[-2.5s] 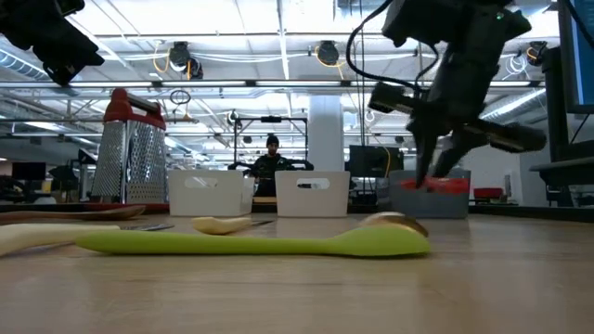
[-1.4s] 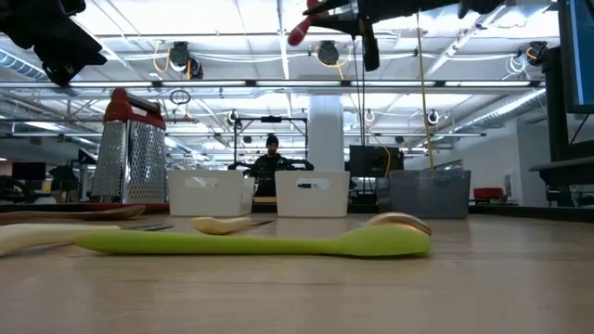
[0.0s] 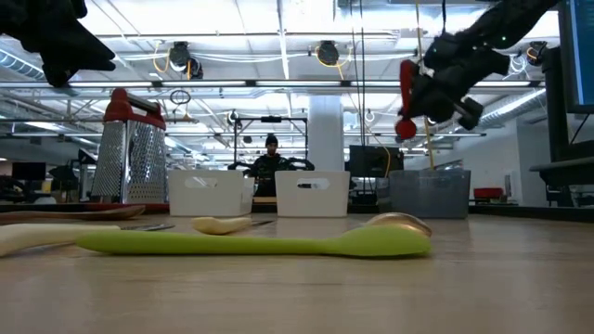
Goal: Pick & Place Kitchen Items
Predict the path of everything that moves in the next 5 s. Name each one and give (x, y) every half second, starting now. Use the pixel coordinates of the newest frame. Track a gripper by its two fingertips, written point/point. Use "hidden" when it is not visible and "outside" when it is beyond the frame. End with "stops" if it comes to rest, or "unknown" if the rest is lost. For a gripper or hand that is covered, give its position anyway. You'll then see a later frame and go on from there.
red spoon: (407, 102) (418, 127) (415, 154) (415, 170) (408, 188) (407, 192) stops
robot's right gripper: (399, 114)/(401, 115) (411, 140)/(413, 141) (407, 165)/(411, 167) (410, 168)/(414, 170) (415, 171)/(419, 174) (389, 123)/(392, 127) (375, 70)/(374, 75) (368, 85)/(363, 88) (361, 112)/(356, 113) (377, 103)/(361, 106) (402, 168)/(370, 171)

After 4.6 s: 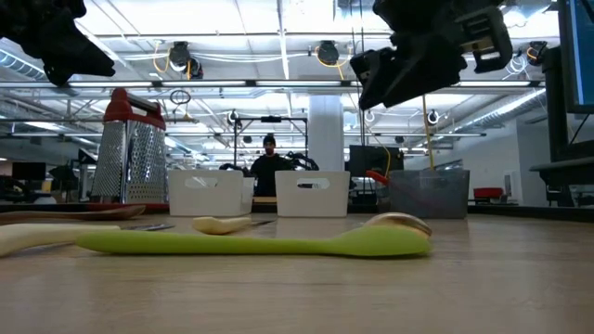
light wooden spoon: (397, 224) (397, 224) (397, 224) (396, 224) (390, 224) (387, 218) (390, 174) (385, 102) (384, 59) (380, 88) (388, 104)
robot's right gripper: (381, 109)/(360, 112) (408, 176)/(374, 178) (420, 196)/(383, 197) (418, 263)/(385, 256) (418, 272)/(415, 271) (412, 256)/(411, 256) (383, 185)/(382, 186) (379, 90)/(379, 91) (364, 58)/(364, 60) (365, 89)/(365, 90) (373, 106)/(373, 107)

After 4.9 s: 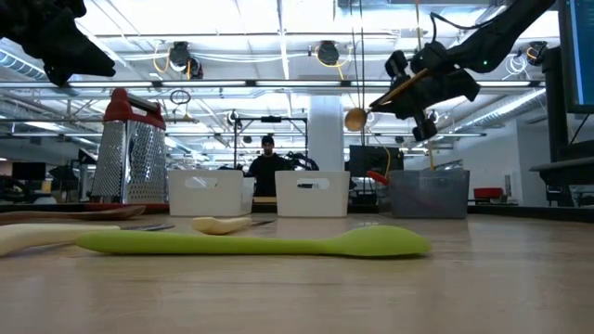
light wooden spoon: (382, 101) (412, 116) (418, 135) (420, 158) (415, 175) (410, 190) stops
robot's left gripper: (117, 75)/(115, 67) (117, 75)/(115, 67) (117, 75)/(115, 67) (117, 75)/(115, 67) (117, 75)/(115, 67) (117, 75)/(115, 67) (120, 69)/(118, 61) (127, 70)/(124, 62) (141, 91)/(140, 85) (126, 124)/(132, 121) (114, 139)/(122, 138)
robot's right gripper: (370, 104)/(371, 105) (404, 122)/(405, 123) (410, 147)/(411, 147) (410, 176)/(412, 177) (410, 178)/(417, 182) (406, 161)/(415, 167) (404, 115)/(405, 115) (395, 80)/(395, 80) (410, 71)/(410, 71) (442, 54)/(442, 54) (457, 44)/(457, 44)

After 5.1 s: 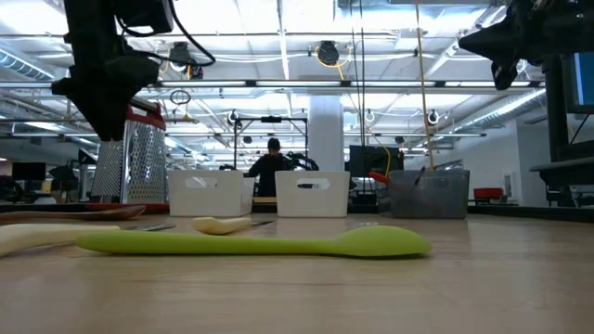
dark wooden spatula: (69, 216) (69, 216) (69, 216) (69, 216) (70, 216) (84, 206) (114, 182) (144, 157) (200, 110) (267, 56) (291, 42)
robot's left gripper: (108, 142)/(118, 141) (88, 156)/(113, 159) (63, 170)/(86, 180) (48, 208)/(78, 215) (54, 229)/(82, 233) (65, 230)/(70, 231) (74, 224)/(76, 224) (102, 199)/(104, 199) (238, 88)/(238, 86) (274, 58)/(275, 55) (321, 18)/(321, 15)
robot's right gripper: (459, 44)/(459, 44) (459, 46)/(458, 46) (459, 47)/(458, 47) (459, 47)/(458, 47) (458, 47)/(458, 47) (457, 48)/(457, 49) (457, 46)/(457, 46) (457, 45)/(457, 45) (450, 40)/(450, 41) (434, 23)/(434, 24) outside/(383, 18)

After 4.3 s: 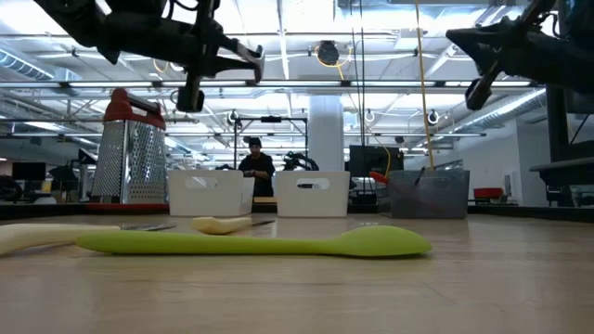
dark wooden spatula: (257, 62) (281, 48) (305, 33) (325, 22) (326, 24) (328, 32) (328, 40) (328, 48) (328, 55) (335, 68) (363, 81)
robot's left gripper: (259, 60)/(259, 58) (305, 35)/(305, 33) (328, 11)/(329, 8) (327, 13)/(328, 10) (327, 15)/(328, 12) (329, 23)/(330, 20) (329, 29)/(330, 25) (327, 32)/(331, 21) (319, 33)/outside (275, 58)/(287, 32) (271, 61)/(284, 36)
robot's right gripper: (444, 39)/(443, 39) (409, 6)/(404, 16) outside/(358, 29) outside/(337, 35) (313, 11)/(310, 45) (298, 28)/(298, 44) (298, 39)/(298, 42) (298, 39)/(298, 42) (299, 49)/(299, 52) (313, 76)/(314, 78) (344, 81)/(344, 83)

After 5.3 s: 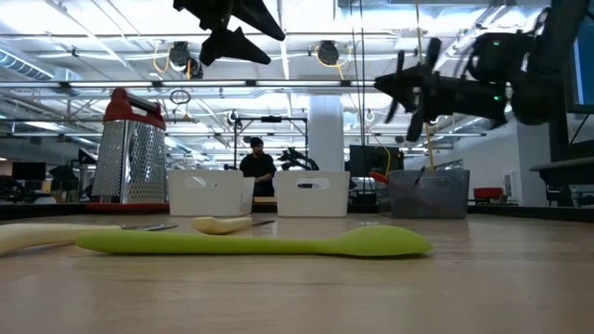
dark wooden spatula: (397, 87) (412, 99) (426, 114) (433, 135) (436, 144) (435, 152) (433, 166) (434, 170) (439, 182) stops
robot's left gripper: (271, 60)/(283, 38) (267, 66)/(279, 45) (265, 73)/(279, 54) (264, 78)/(278, 60) (265, 77)/(278, 59) (265, 76)/(279, 57) (265, 76)/(278, 57) (268, 73)/(280, 53) (270, 70)/(281, 48) (265, 64)/(274, 39) (254, 44)/(259, 10)
robot's right gripper: (373, 83)/(373, 85) (390, 74)/(389, 76) (403, 115)/(402, 116) (405, 128)/(404, 131) (405, 125)/(404, 132) (404, 127)/(404, 127) (405, 139)/(405, 140) (406, 104)/(404, 113) (413, 65)/(410, 74) (416, 46)/(416, 47) (443, 8)/(443, 8)

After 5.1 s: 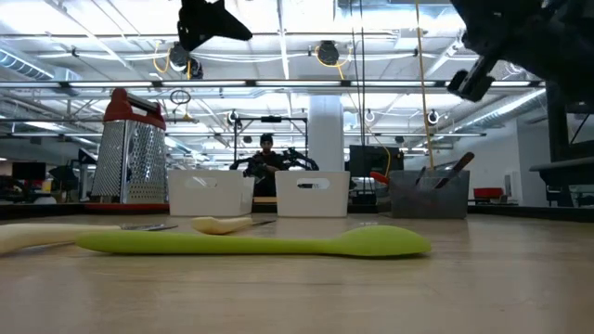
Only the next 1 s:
robot's left gripper: (252, 39)/(254, 1) (251, 35)/outside (196, 15)/outside

